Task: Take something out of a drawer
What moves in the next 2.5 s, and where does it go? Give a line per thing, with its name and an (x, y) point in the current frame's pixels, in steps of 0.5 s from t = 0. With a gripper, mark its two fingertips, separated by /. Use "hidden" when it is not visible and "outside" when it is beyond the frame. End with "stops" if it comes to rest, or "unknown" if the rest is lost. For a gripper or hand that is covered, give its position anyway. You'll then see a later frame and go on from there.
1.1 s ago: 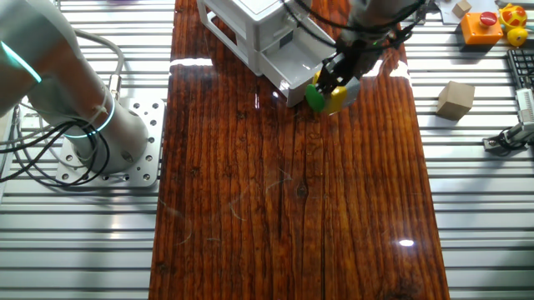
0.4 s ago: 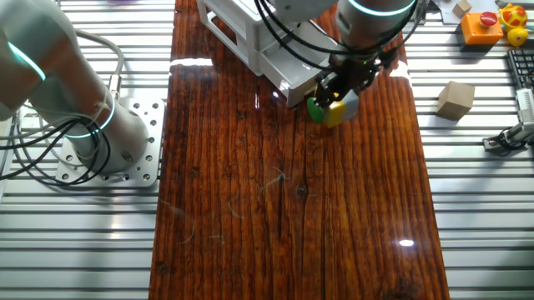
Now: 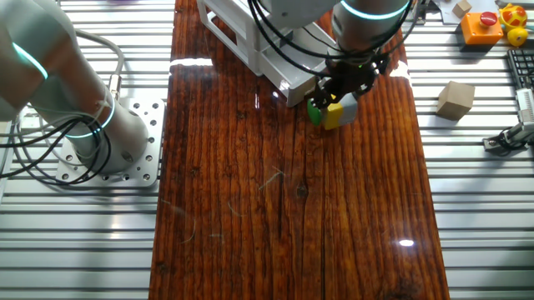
gripper: (326, 111)/(352, 102) (322, 114)/(350, 108) (321, 114)/(348, 108) (317, 115)/(344, 109) stops

